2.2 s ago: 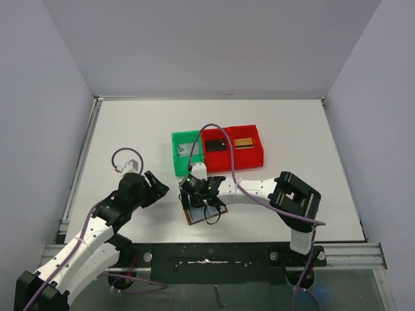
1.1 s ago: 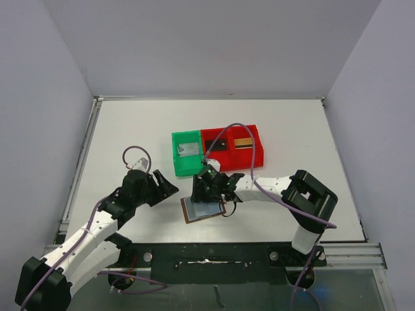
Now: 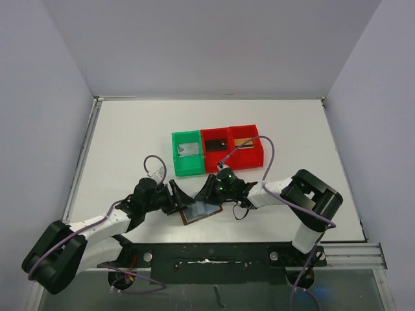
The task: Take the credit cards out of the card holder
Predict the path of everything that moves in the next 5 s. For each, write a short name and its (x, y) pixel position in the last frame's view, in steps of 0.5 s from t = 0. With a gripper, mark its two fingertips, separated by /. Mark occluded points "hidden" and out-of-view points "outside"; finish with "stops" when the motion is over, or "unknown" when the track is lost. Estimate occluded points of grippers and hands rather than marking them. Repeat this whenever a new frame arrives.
robot's left gripper: (188, 206)/(195, 201) (194, 205)/(201, 200) (197, 205)/(203, 199) (204, 198)/(209, 193) (218, 198)/(223, 193) (223, 189)/(230, 185) (184, 177)/(194, 171) (155, 198)/(166, 188) (153, 200)/(166, 190) (161, 197)/(174, 189) (178, 203)/(189, 197)
robot's right gripper: (195, 198)/(198, 199) (195, 197)/(199, 199) (197, 194)/(205, 198) (213, 191)/(222, 196) (226, 190)/(236, 196) (228, 188)/(238, 194) (211, 192)/(223, 193) (188, 202)/(202, 199) (187, 205)/(201, 201) (189, 202)/(201, 201) (190, 200)/(200, 201)

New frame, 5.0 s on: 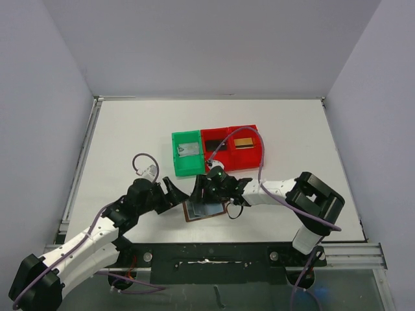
robot's left gripper: (178, 203)/(189, 197) (189, 209)/(197, 205) (200, 210)/(208, 207) (211, 208)/(217, 207) (213, 203)/(221, 203) (194, 197)/(205, 195) (183, 188)/(197, 183) (185, 194)/(200, 188) (200, 204)/(210, 200) (206, 204)/(214, 200) (208, 205)/(211, 203)
robot's right gripper: (190, 200)/(200, 201) (192, 198)/(200, 201) (194, 197)/(203, 200) (202, 192)/(216, 197) (221, 186)/(235, 192) (216, 193)/(227, 197) (210, 194)/(222, 198) (204, 196)/(215, 199) (210, 201)/(216, 203) (212, 201)/(217, 204) (213, 201)/(218, 203)

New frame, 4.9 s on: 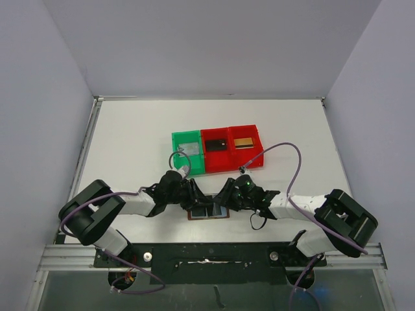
plain black card: (213, 205) (213, 205) (210, 205) (207, 205) (204, 204) (199, 194) (200, 192) (208, 192) (210, 190) (210, 189) (219, 166)
robot's left gripper: (208, 205)/(211, 203) (206, 205)/(210, 202) (209, 205)/(212, 203) (208, 202)/(208, 202) (201, 202)/(201, 202) (195, 192)/(195, 192) (197, 191)/(197, 191) (205, 189)/(205, 189) (206, 188)/(206, 188) (207, 187)/(207, 187) (185, 177)/(195, 175)
robot's right gripper: (213, 201)/(218, 203) (214, 201)/(218, 203) (214, 201)/(218, 203) (214, 201)/(218, 203) (215, 200)/(219, 203) (212, 192)/(222, 195) (214, 187)/(226, 186) (220, 185)/(227, 185) (213, 190)/(218, 188) (211, 188)/(211, 188) (219, 169)/(219, 169)

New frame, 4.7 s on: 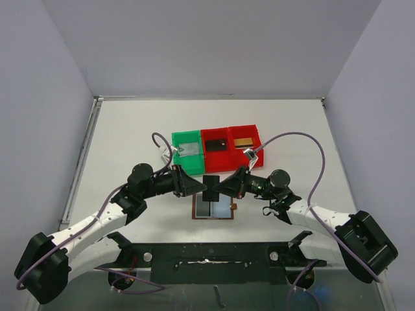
plain black card: (211, 189) (220, 158) (213, 146) hidden hidden hidden hidden (215, 145) stops
robot's left gripper: (205, 187)/(207, 187) (172, 178)/(185, 174) (160, 183)/(174, 179) (159, 186)/(173, 182) (158, 188)/(172, 184) (159, 188)/(173, 184) (163, 190)/(177, 187) (170, 191)/(182, 188) (180, 196)/(190, 192) (185, 199)/(194, 195) (191, 204)/(198, 201)
robot's right gripper: (212, 187)/(212, 187) (224, 155)/(224, 155) (220, 143)/(220, 143) (216, 140)/(216, 140) (215, 139)/(215, 139) (215, 146)/(215, 142) (216, 149)/(217, 140) (211, 144)/(223, 133) (202, 187)/(211, 188) (205, 197)/(210, 199) (206, 203)/(211, 204)

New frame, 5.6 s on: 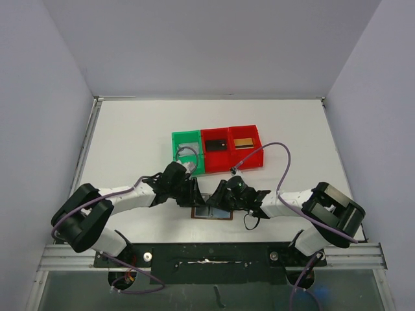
black card with chip: (202, 205) (202, 205) (202, 205) (210, 206) (215, 206) (215, 206) (215, 206) (215, 206) (218, 203) (224, 196) (227, 178)
robot's left gripper: (200, 205)/(205, 204) (194, 205)/(200, 204) (198, 206)/(199, 206) (198, 206)/(198, 206) (194, 200)/(204, 199) (206, 205)/(208, 204) (207, 206)/(208, 206) (208, 206)/(208, 206) (203, 206)/(204, 206) (199, 197)/(203, 196) (169, 184)/(184, 182)
robot's right gripper: (206, 203)/(210, 204) (205, 203)/(209, 204) (209, 204)/(209, 204) (217, 203)/(217, 203) (220, 205)/(220, 205) (220, 204)/(220, 204) (218, 203)/(220, 205) (216, 204)/(216, 204) (221, 200)/(221, 200) (226, 194)/(226, 194) (229, 180)/(229, 180)

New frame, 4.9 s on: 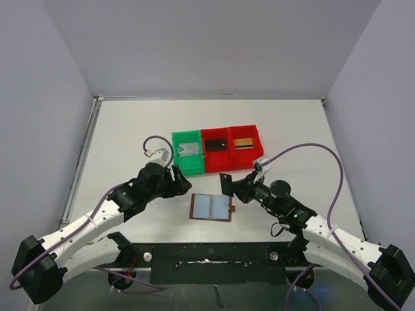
black card with chip: (226, 185) (228, 162) (229, 139) hidden hidden hidden hidden (215, 145) stops
robot's left gripper: (179, 187)/(191, 185) (148, 178)/(167, 173) (135, 173)/(153, 167) (138, 170)/(156, 165) (139, 168)/(156, 163) (140, 168)/(157, 164) (141, 169)/(159, 164) (150, 172)/(166, 169) (174, 189)/(187, 187) (184, 198)/(196, 196) (193, 203)/(203, 202)
robot's right gripper: (228, 184)/(228, 184) (233, 165)/(233, 165) (227, 142)/(227, 142) (215, 144)/(215, 144) (216, 140)/(216, 140) (215, 142)/(215, 140) (215, 148)/(216, 138) (218, 138)/(228, 126) (226, 184)/(237, 186) (216, 201)/(226, 204) (220, 207)/(230, 211)

